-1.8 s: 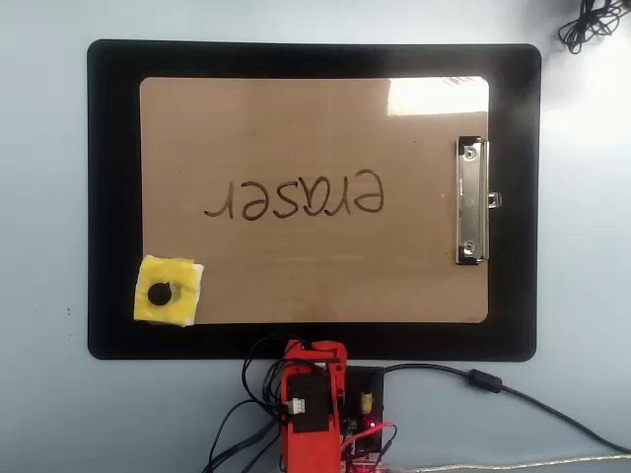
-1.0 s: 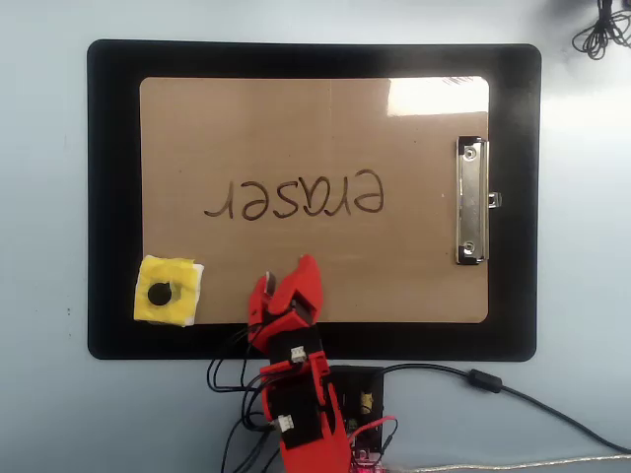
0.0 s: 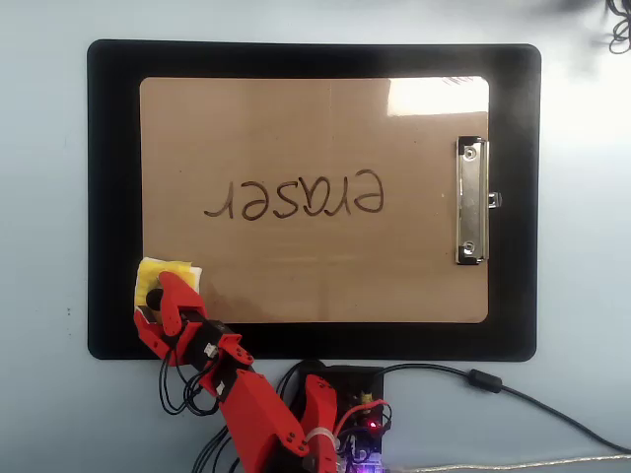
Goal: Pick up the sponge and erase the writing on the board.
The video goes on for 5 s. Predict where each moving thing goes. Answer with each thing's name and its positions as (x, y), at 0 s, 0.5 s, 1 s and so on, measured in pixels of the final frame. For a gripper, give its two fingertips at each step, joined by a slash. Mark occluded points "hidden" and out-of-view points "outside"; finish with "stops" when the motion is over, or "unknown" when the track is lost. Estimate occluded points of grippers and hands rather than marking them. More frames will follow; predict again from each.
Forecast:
yellow sponge with black knob: (166, 293) (175, 292) (265, 263) (356, 234) (369, 221) (362, 213) (354, 210) (347, 216) (338, 236) (328, 236) (318, 235)
red robot gripper: (139, 309)/(163, 273) (150, 286)/(164, 268) (252, 250)/(267, 243) (355, 214)/(370, 218) (372, 200)/(386, 205) (364, 192)/(378, 196) (354, 188)/(368, 192) (346, 194)/(361, 198) (336, 215)/(351, 218) (325, 214)/(339, 216) (313, 214)/(328, 215)

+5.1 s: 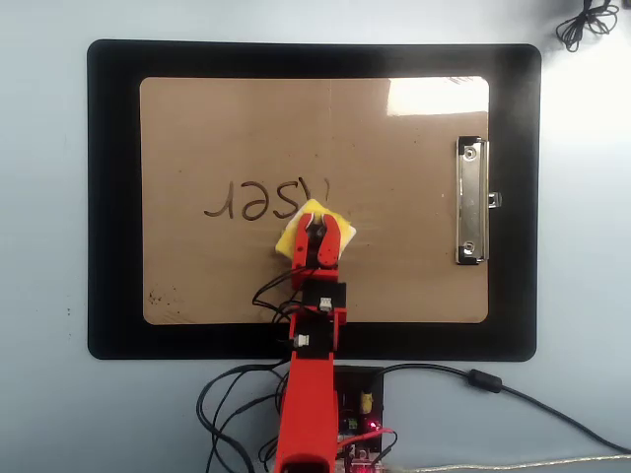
yellow sponge with black knob: (315, 235) (313, 244) (309, 234) (304, 218) (277, 185) (278, 215) (256, 244) (255, 255) (271, 216) (223, 196) (186, 222)
red robot gripper: (311, 214)/(325, 215) (306, 223)/(322, 223) (301, 213)/(317, 212) (296, 198)/(311, 197) (265, 163)/(280, 161) (266, 193)/(282, 190) (242, 224)/(256, 219) (239, 236)/(253, 231) (258, 196)/(273, 193) (203, 178)/(218, 171) (162, 206)/(176, 196)

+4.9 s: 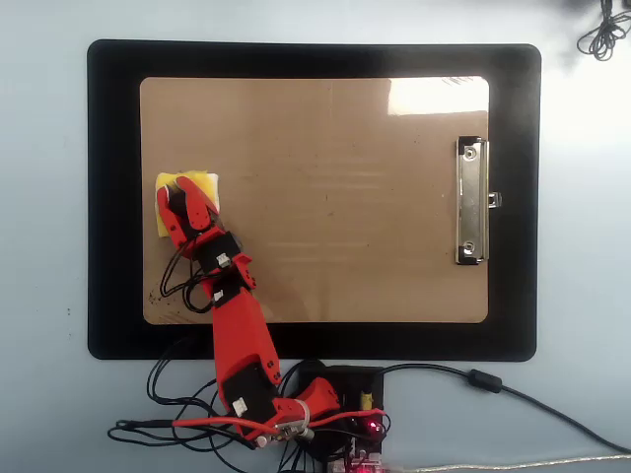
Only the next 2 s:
yellow sponge with black knob: (188, 204) (178, 293) (170, 301) stops
red robot gripper: (165, 187)/(178, 177) (153, 283)/(166, 268) (116, 296)/(143, 264) (213, 320)/(231, 307) (290, 339)/(302, 342)

